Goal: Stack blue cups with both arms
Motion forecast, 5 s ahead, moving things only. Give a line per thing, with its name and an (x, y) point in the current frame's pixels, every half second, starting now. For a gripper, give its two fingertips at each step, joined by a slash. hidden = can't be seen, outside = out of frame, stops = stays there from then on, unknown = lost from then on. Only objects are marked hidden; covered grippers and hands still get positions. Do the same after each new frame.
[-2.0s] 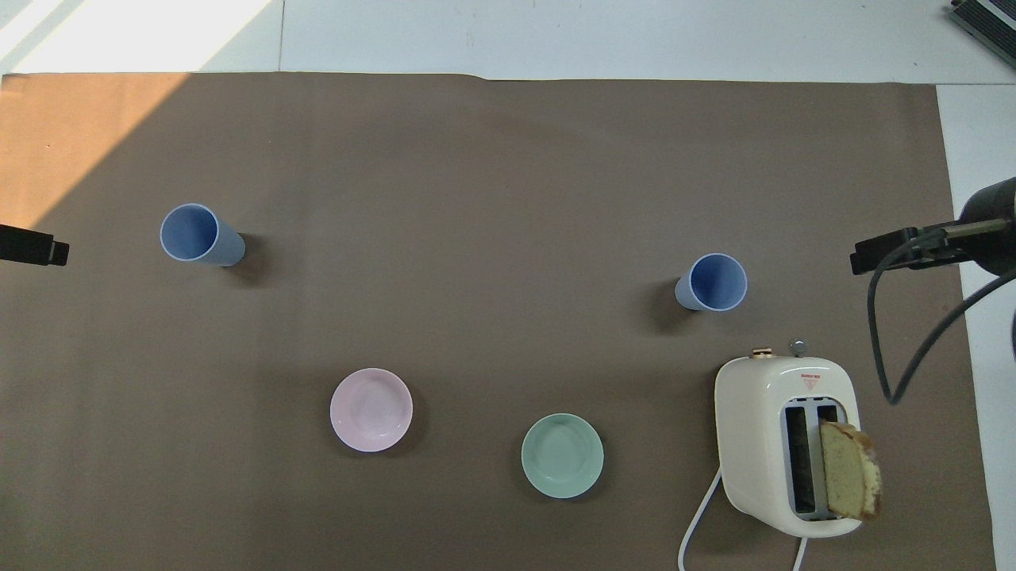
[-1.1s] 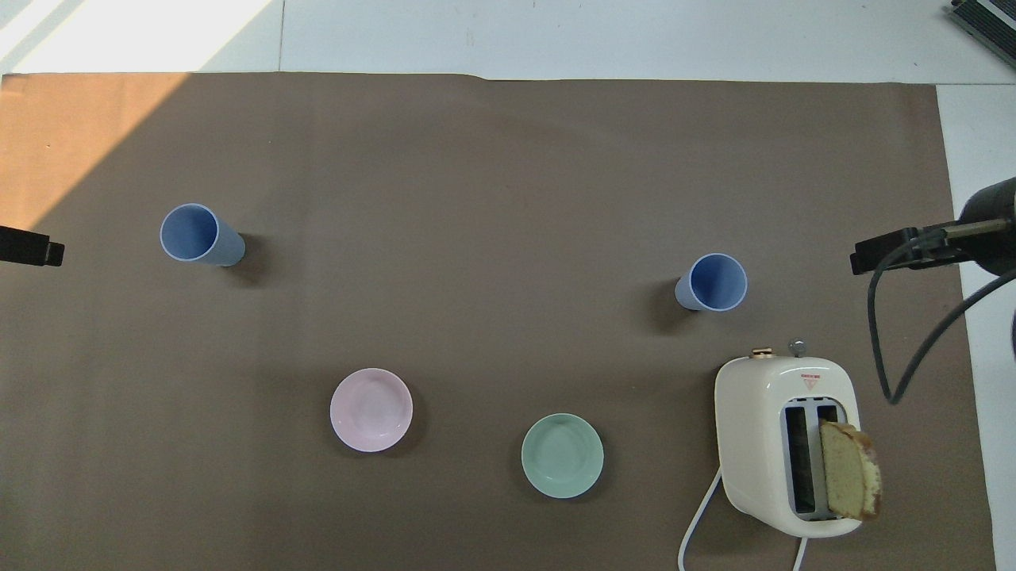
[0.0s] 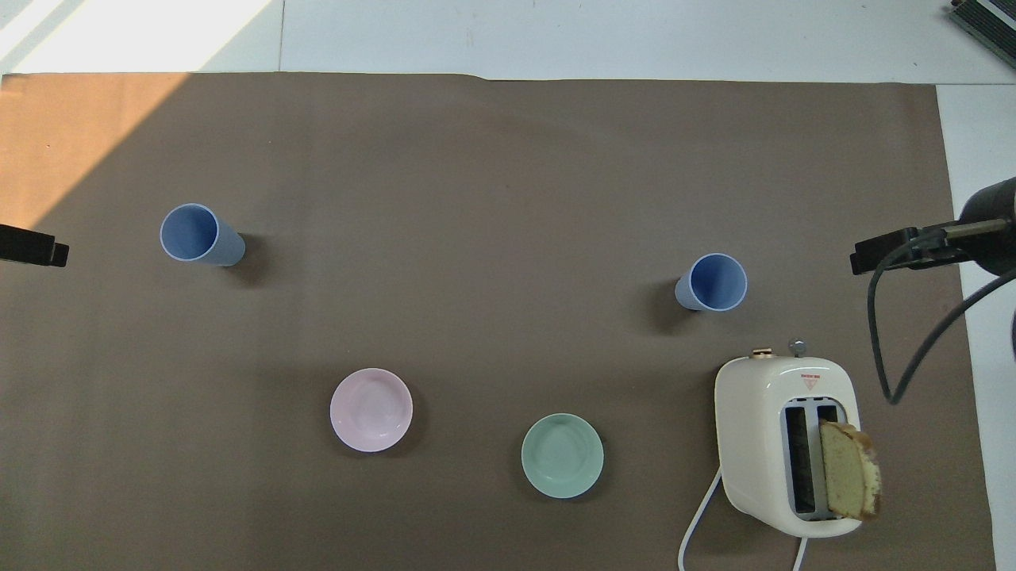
blue cup: (200, 236) (200, 236) (200, 236) (200, 236) (200, 236) (200, 236) (200, 236) (200, 236) (204, 235) (264, 234) (366, 254)
robot's left gripper: (57, 254)/outside (57, 254)/outside (56, 254)/outside (55, 254)/outside (71, 241)/outside (112, 215)/(36, 209) (148, 214)/(80, 209) (185, 234)/(125, 231) (176, 235)/(160, 234) (217, 229)/(215, 229) (341, 249)/(338, 249)

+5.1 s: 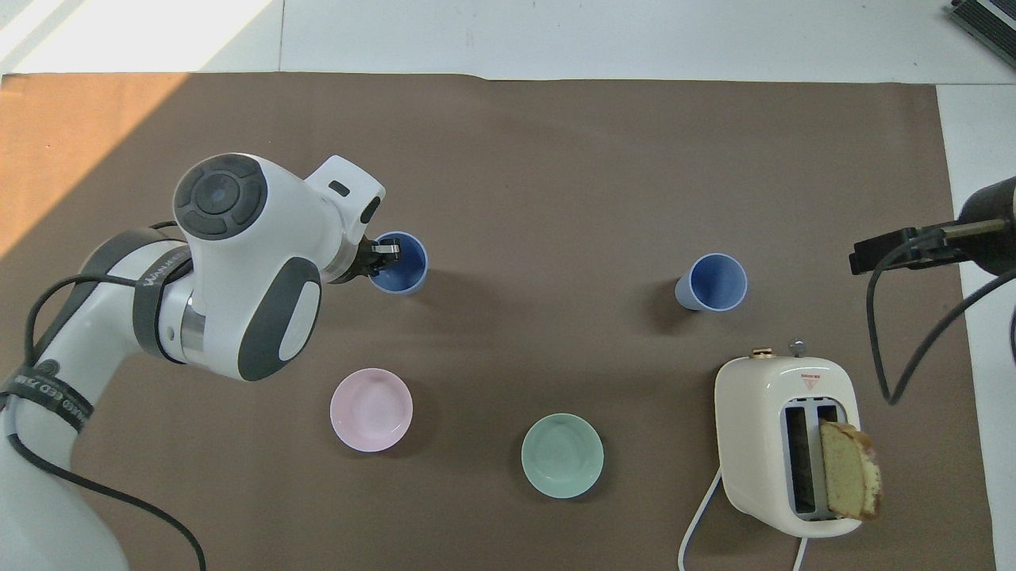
blue cup: (398, 263) (412, 296) (451, 291) stops
blue cup: (713, 282) (713, 282) (713, 282) (713, 282) (713, 282) (713, 282) (713, 282) (713, 282) (712, 281) (707, 278) (685, 265)
robot's left gripper: (369, 264)/(366, 265) (388, 301)/(385, 302) (424, 293)/(420, 294) (437, 288)/(413, 294) (435, 283)/(374, 294) (295, 250)/(225, 254) (178, 217)/(102, 213) (100, 223)/(16, 214) (54, 236)/outside stops
robot's right gripper: (934, 254)/(851, 263) (934, 254)/(851, 263) (933, 254)/(851, 263) (932, 255)/(850, 264) (883, 250)/(808, 259) (797, 253)/(735, 261) (772, 266)/(714, 272) (766, 268)/(713, 274) (739, 273)/(731, 273) (728, 270)/(725, 271) (696, 249)/(693, 250)

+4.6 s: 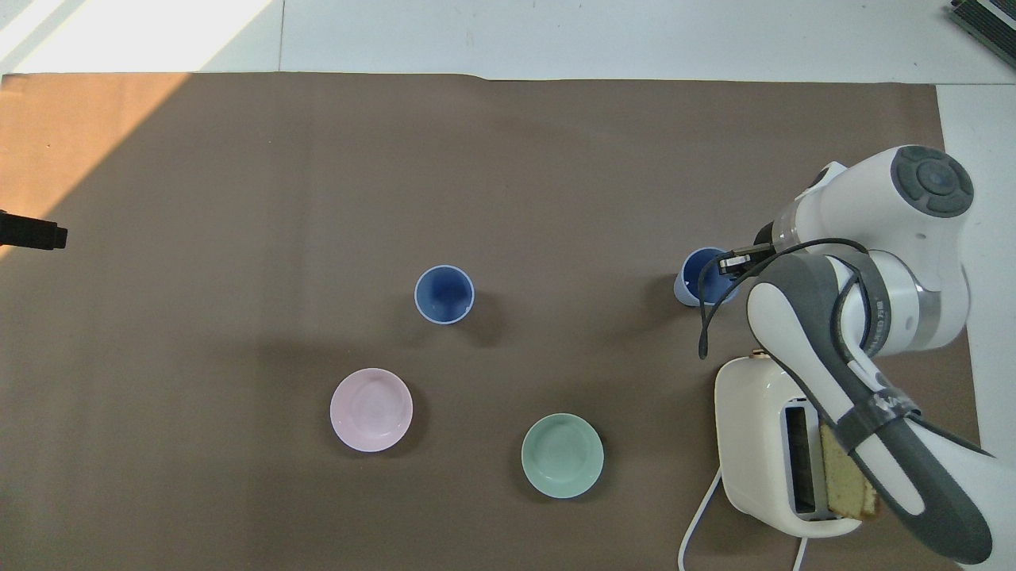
blue cup: (706, 278) (680, 262) (606, 260) (482, 277) (450, 285) (444, 292) stops
robot's right gripper: (722, 269)/(719, 270) (683, 247)/(680, 247) (574, 259)/(571, 259) (506, 277)/(503, 277) (477, 285)/(474, 285) (480, 290)/(477, 290) (499, 284)/(461, 288) (602, 236)/(534, 248) (763, 220)/(686, 235) (863, 247)/(773, 253) (898, 259)/(810, 258)

